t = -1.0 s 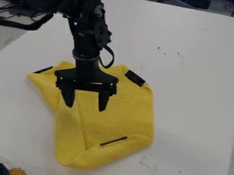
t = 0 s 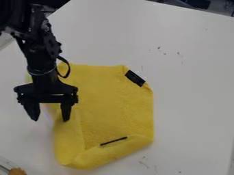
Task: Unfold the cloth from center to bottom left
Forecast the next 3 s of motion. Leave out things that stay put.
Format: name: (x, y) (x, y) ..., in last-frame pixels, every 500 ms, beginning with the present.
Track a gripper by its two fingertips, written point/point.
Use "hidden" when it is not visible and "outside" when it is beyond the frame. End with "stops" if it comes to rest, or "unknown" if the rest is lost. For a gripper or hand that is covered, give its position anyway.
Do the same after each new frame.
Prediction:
yellow cloth: (96, 109) (90, 110) (83, 111) (77, 112) (70, 115) (69, 115) (68, 115)
black robot gripper: (35, 121)/(65, 121) (29, 123)/(51, 124) (22, 125)/(37, 126) (15, 128)/(23, 128) (8, 145)/(17, 143) (17, 142)/(36, 139) (13, 124)/(48, 122)

